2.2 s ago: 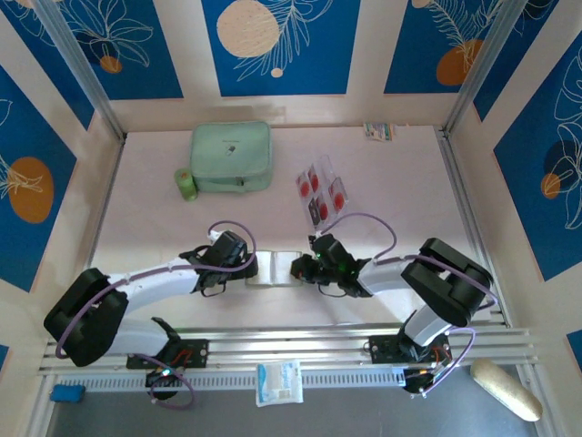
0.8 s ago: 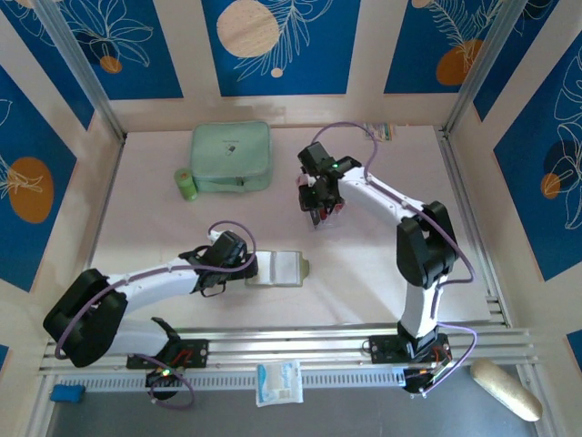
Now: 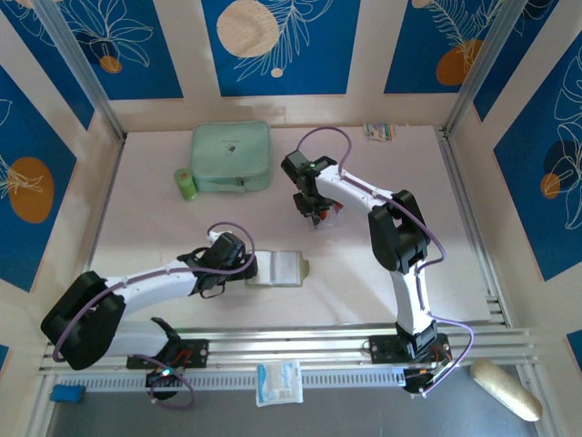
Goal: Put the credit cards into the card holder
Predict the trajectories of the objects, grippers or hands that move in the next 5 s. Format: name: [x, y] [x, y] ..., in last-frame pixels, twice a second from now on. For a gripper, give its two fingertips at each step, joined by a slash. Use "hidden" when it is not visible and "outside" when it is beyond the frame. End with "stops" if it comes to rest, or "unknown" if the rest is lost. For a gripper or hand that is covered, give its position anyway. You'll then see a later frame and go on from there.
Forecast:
black credit card: [314, 212] [315, 211] [306, 221] [298, 230] [291, 242] [283, 253] [279, 258] [277, 259] [278, 262] [277, 265] [277, 267]
robot's left gripper: [218, 268]/[249, 264] [218, 268]/[249, 264] [217, 266]/[248, 263] [228, 252]/[259, 251] [231, 259]/[262, 262] [221, 262]/[252, 267] [218, 264]/[249, 268] stops
robot's right gripper: [314, 211]/[320, 208] [316, 210]/[317, 209] [309, 200]/[309, 200] [305, 229]/[306, 229] [303, 250]/[303, 250] [289, 256]/[289, 256] [286, 259]/[287, 259] [286, 260]/[286, 260] [288, 263]/[288, 263] [286, 264]/[286, 264] [287, 269]/[288, 269]

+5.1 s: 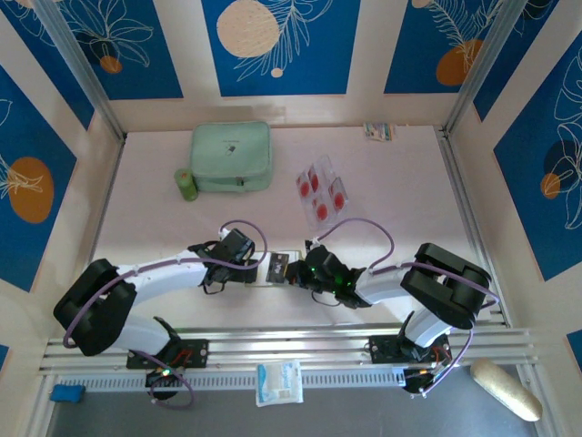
black credit card: [277, 268] [276, 269] [276, 269] [273, 268] [267, 268] [266, 268] [265, 268] [262, 268] stops
robot's right gripper: [288, 270]/[288, 270] [287, 271]/[288, 271] [286, 270]/[286, 270] [284, 270]/[285, 271] [277, 270]/[278, 270] [279, 265]/[285, 266] [274, 262]/[275, 262] [267, 266]/[268, 266] [266, 260]/[266, 260] [271, 265]/[272, 265] [270, 268]/[271, 268]

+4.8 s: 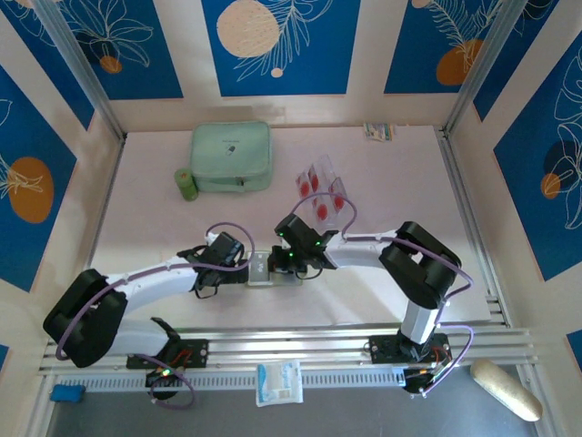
robot's left gripper: [207, 271]/[239, 270] [207, 271]/[239, 270] [209, 267]/[241, 265] [218, 261]/[249, 259] [218, 269]/[249, 266] [220, 262]/[252, 259] [239, 234]/[272, 231] [250, 246]/[283, 248] [253, 251]/[286, 255] [251, 256]/[283, 261] [247, 261]/[278, 266]
robot's right gripper: [271, 267]/[272, 267] [267, 268]/[268, 268] [267, 268]/[267, 268] [266, 269]/[268, 269] [260, 264]/[273, 266] [279, 230]/[298, 239] [300, 197]/[316, 213] [305, 185]/[323, 205] [305, 179]/[324, 199] [316, 178]/[332, 197] [297, 190]/[315, 206]

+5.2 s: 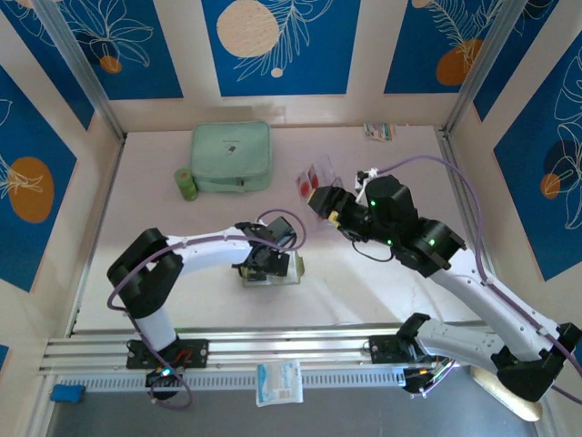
robot's left gripper: [246, 262]/[277, 268] [248, 263]/[276, 267] [240, 263]/[269, 268] [238, 263]/[267, 267] [236, 264]/[265, 268] [236, 264]/[265, 268] [235, 263]/[264, 266] [228, 259]/[258, 262] [206, 263]/[238, 263] [205, 267]/[237, 266] [216, 264]/[247, 264]
robot's right gripper: [311, 198]/[330, 213] [310, 222]/[326, 233] [297, 236]/[310, 244] [283, 249]/[296, 254] [279, 251]/[292, 258] [277, 254]/[290, 261] [271, 251]/[282, 257] [258, 249]/[274, 257] [244, 253]/[262, 261] stops

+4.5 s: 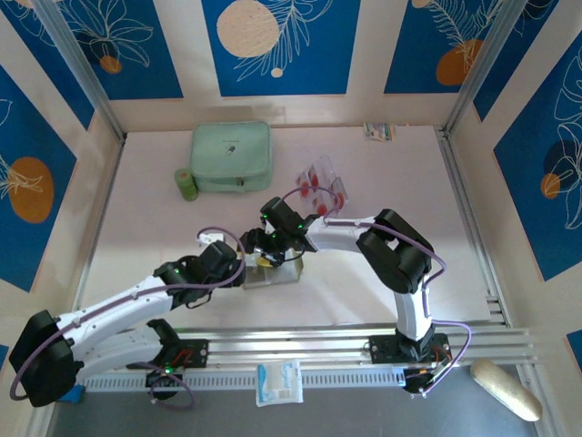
red and white credit card: [321, 208] [321, 208] hidden [321, 208] [321, 208] [321, 208] [317, 204] [302, 220] [287, 236] [280, 248] [274, 258]
robot's left gripper: [205, 267]/[236, 266] [216, 264]/[247, 264] [217, 267]/[247, 267] [215, 269]/[245, 268] [215, 269]/[245, 268] [214, 269]/[245, 268] [214, 269]/[244, 268] [216, 260]/[247, 259] [220, 259]/[252, 259] [215, 268]/[247, 268] [213, 271]/[244, 272]
robot's right gripper: [241, 252]/[258, 261] [240, 250]/[258, 259] [265, 216]/[282, 225] [310, 204]/[323, 204] [322, 204]/[331, 201] [322, 205]/[327, 203] [322, 202]/[323, 202] [307, 195]/[308, 195] [291, 238]/[292, 238] [283, 252]/[283, 252] [279, 253]/[280, 254]

